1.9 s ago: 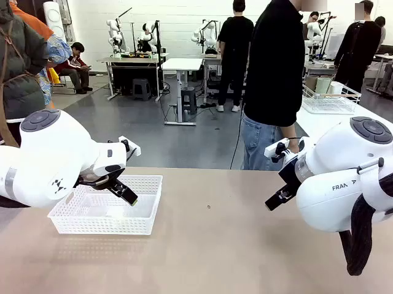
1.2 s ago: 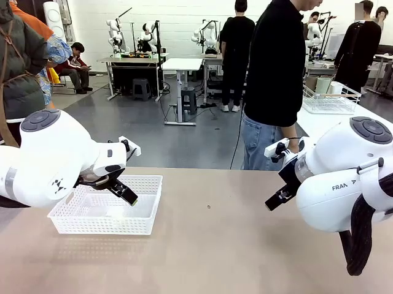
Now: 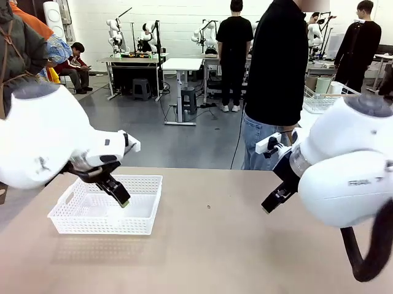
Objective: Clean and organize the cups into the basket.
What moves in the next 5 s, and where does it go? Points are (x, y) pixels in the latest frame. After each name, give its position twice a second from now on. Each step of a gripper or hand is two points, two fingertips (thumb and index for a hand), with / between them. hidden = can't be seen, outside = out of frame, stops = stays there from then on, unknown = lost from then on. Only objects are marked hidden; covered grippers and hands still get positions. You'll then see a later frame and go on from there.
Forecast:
green cup: (322, 88) hidden hidden (333, 71) hidden hidden hidden hidden hidden (320, 85) (335, 108)
blue cloth: hidden hidden hidden (348, 94) (337, 81) (329, 76) (329, 84) (331, 84) (328, 89) (321, 101) (318, 104)
hand on the left: outside outside outside (357, 66)/(364, 72) (344, 62)/(350, 69) (334, 66)/(341, 71) (336, 65)/(341, 68) (328, 57)/(333, 59) (328, 59)/(333, 60) (336, 67)/(342, 68) (344, 98)/(355, 95)
hand on the right: outside outside outside (332, 64)/(335, 60) outside outside (319, 65)/(323, 62) outside outside (327, 66)/(335, 65) (327, 77)/(338, 77)
robot's left gripper: (124, 204)/(105, 188) (92, 189)/(71, 169) (99, 194)/(78, 175) (79, 167)/(77, 173) (7, 124)/(28, 155) outside outside outside stops
robot's right gripper: (288, 193)/(266, 209) (329, 187)/(302, 215) (317, 192)/(291, 217) (346, 167)/(337, 163) outside outside outside outside stops

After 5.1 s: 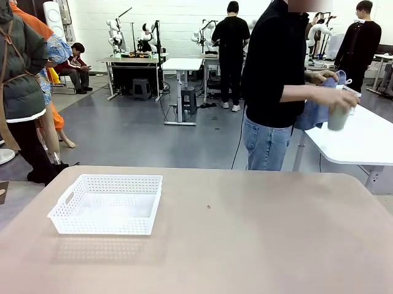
green cup: (339, 113) (287, 201) (288, 205) (288, 208) stops
blue cloth: (317, 105) (320, 110) (318, 106) (314, 102) (308, 100) (302, 98) (303, 106) (307, 112) (317, 98) (321, 90) (326, 85)
hand on the left: (346, 105)/(358, 101) (274, 187)/(284, 187) (310, 169)/(320, 168) (336, 148)/(346, 147) (323, 118)/(330, 122) (310, 87)/(315, 96) (314, 81)/(317, 88) (321, 79)/(324, 84) (325, 74)/(328, 77) (325, 71)/(328, 73) (329, 66)/(332, 69)
hand on the right: (327, 80)/(338, 80) (327, 86)/(337, 88) (326, 82)/(334, 84) (323, 78)/(329, 81) (315, 77)/(321, 78) (307, 77)/(312, 76) (314, 78)/(320, 78) (323, 79)/(328, 79) (318, 74)/(322, 72) outside (321, 64)/(325, 61)
robot's left gripper: outside outside outside outside (19, 158)/outside (49, 186)/(22, 189) (64, 193)/(36, 194) (64, 193)/(36, 194) (65, 199)/(36, 200) (71, 210)/(41, 211) (71, 210)/(40, 211)
robot's right gripper: outside outside outside outside outside outside outside outside (386, 199)/outside (348, 194)/(365, 218) (323, 193)/(336, 209)

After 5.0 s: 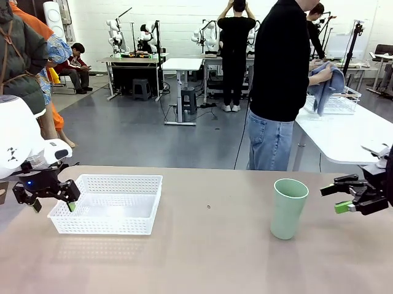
blue cloth: (326, 85) (336, 75) (341, 78) (340, 78) (335, 78) (334, 78) (337, 78) (339, 79) stops
hand on the left: (329, 66)/(332, 69) (322, 63)/(327, 67) (320, 69)/(325, 72) (319, 68)/(324, 72) (316, 68)/(322, 72) (315, 68)/(321, 72) (319, 66)/(324, 70) stops
hand on the right: (321, 64)/(325, 61) outside (320, 66)/(326, 61) (319, 64)/(326, 59) (321, 60)/(331, 52) outside (319, 65)/(323, 61) outside outside outside (336, 56)/(344, 53)
robot's left gripper: (71, 210)/(40, 211) (71, 210)/(40, 211) (71, 210)/(40, 211) (72, 213)/(41, 214) (73, 213)/(43, 213) (73, 213)/(43, 213) (73, 213)/(43, 213) (72, 212)/(42, 212) (70, 213)/(39, 214) (58, 218)/(53, 218) (60, 219)/(49, 219)
robot's right gripper: (323, 193)/(336, 209) (319, 195)/(332, 209) (319, 195)/(332, 209) (320, 195)/(334, 211) (316, 199)/(332, 217) (305, 206)/(323, 223) (292, 206)/(308, 222) (279, 205)/(294, 219) (274, 207)/(289, 221) (273, 207)/(287, 220) (276, 214)/(279, 216)

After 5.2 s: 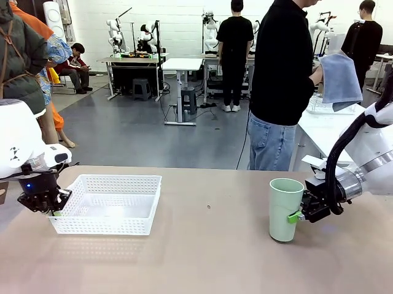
white perforated basket: (106, 205) (105, 203) (122, 203) (154, 202) (184, 206) (191, 207) stops
green cup: (286, 209) (289, 208) (311, 172) (340, 105) (339, 104) (317, 118) (290, 134) (263, 150) (246, 168) (231, 183) (220, 185)
blue cloth: (340, 80) (340, 81) (336, 82) (330, 78) (327, 79) (327, 80) (328, 81) (329, 82) (333, 84) (336, 85) hidden
robot's left gripper: (57, 219)/(52, 219) (55, 219)/(54, 219) (72, 218)/(70, 217) (103, 213)/(101, 212) (134, 214)/(132, 214) (144, 214)/(142, 214) stops
robot's right gripper: (274, 207)/(288, 220) (278, 208)/(290, 219) (297, 171)/(311, 184) (321, 106)/(336, 117) (320, 109)/(334, 119) (320, 109)/(334, 119) (305, 115)/(313, 126) (263, 153)/(264, 167) (235, 181)/(235, 197) (234, 182)/(234, 198) (219, 174)/(221, 193)

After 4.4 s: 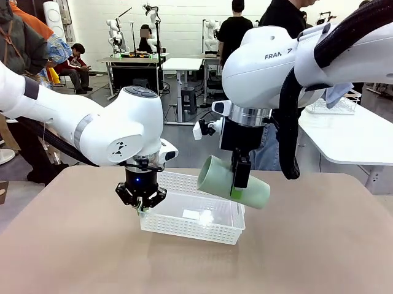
green cup: (233, 183) (222, 184) (211, 186) (208, 195) (212, 198) (214, 202) (213, 209) (211, 215) stops
robot's right gripper: (234, 181)/(235, 197) (224, 176)/(226, 194) (213, 182)/(215, 201) (209, 192)/(210, 209) (214, 196)/(215, 212) (215, 198)/(216, 213) (212, 208)/(213, 223) (217, 208)/(220, 225) (223, 202)/(228, 220) (262, 173)/(271, 194) (271, 173)/(281, 195)

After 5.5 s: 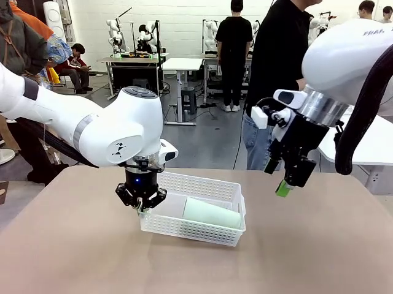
brown cup: hidden hidden (317, 153) (288, 203) (289, 207) stops
blue cloth: hidden hidden (332, 98) (333, 101) (331, 99) (328, 93) (315, 87) (309, 87) (312, 90) (317, 95) (320, 98)
hand on the left: outside (332, 96)/(342, 96) (314, 149)/(327, 147) (270, 190)/(277, 191) (277, 177)/(283, 181) (342, 114)/(349, 118) (319, 78)/(324, 81) (309, 71)/(313, 75) (311, 74)/(315, 79) (314, 77)/(317, 83) (316, 79)/(319, 86)
hand on the right: outside (326, 78)/(336, 76) (332, 83)/(342, 83) (334, 85)/(344, 85) (333, 82)/(342, 83) (330, 77)/(338, 77) (317, 71)/(324, 71) (312, 72)/(319, 71) (320, 69)/(326, 67) (329, 65)/(334, 62) (336, 62)/(340, 58)
robot's right gripper: (269, 173)/(279, 194) (305, 147)/(329, 173) (336, 164)/(358, 187) (370, 170)/(388, 192) (369, 171)/(387, 192) (369, 171)/(387, 192) (366, 174)/(384, 196) (341, 196)/(360, 221) (315, 199)/(332, 221) (307, 195)/(322, 215) (307, 197)/(321, 217)

